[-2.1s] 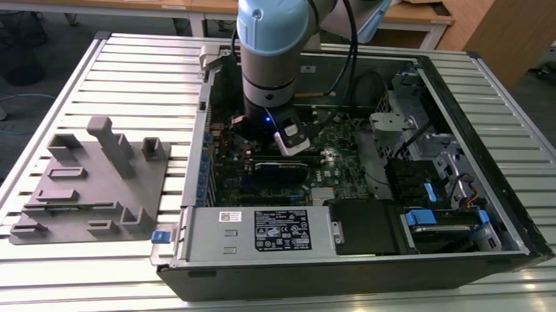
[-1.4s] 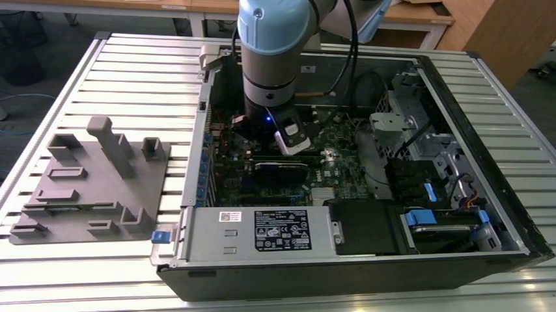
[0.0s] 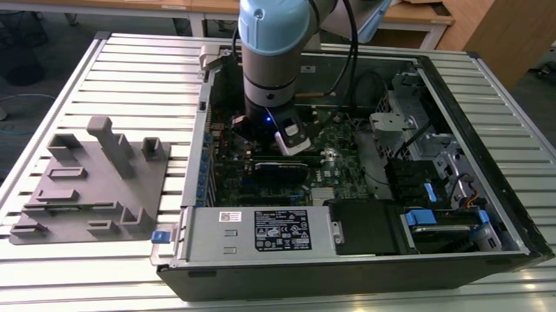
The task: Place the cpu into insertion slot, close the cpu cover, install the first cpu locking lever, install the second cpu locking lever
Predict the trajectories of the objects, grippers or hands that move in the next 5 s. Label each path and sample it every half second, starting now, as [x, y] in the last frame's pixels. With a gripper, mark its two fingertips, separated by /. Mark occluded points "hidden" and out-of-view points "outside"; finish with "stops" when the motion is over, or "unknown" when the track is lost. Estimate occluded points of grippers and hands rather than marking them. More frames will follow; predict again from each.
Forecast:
gripper: [268, 152]/[267, 152] [268, 151]/[268, 151] [268, 150]/[268, 150] [268, 149]/[268, 149] [268, 149]/[268, 149] [268, 147]/[268, 147] [269, 142]/[269, 142] [269, 137]/[269, 137] stops

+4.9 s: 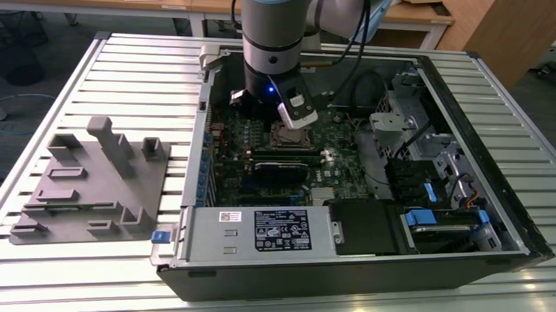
gripper: [269, 135]/[269, 135] [269, 134]/[269, 134] [269, 134]/[269, 134] [273, 134]/[273, 134] [277, 134]/[276, 134] [282, 135]/[281, 135] [283, 137]/[283, 137] [284, 140]/[283, 140] [283, 141]/[283, 141] [279, 144]/[279, 144] [273, 147]/[272, 147]

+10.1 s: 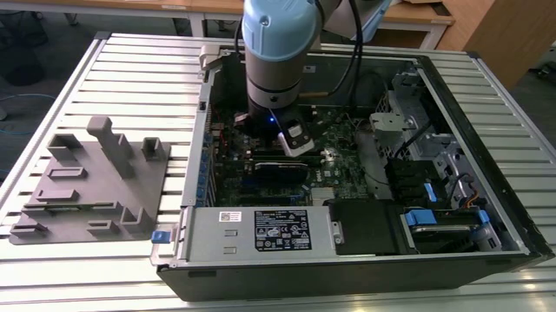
gripper: [270, 148]/[270, 148] [269, 148]/[269, 148] [269, 149]/[269, 149] [269, 148]/[269, 148] [269, 144]/[269, 144] [270, 142]/[270, 142] [277, 142]/[276, 142] [282, 140]/[282, 140] [287, 136]/[286, 136] [288, 131]/[288, 131] [288, 129]/[288, 129]

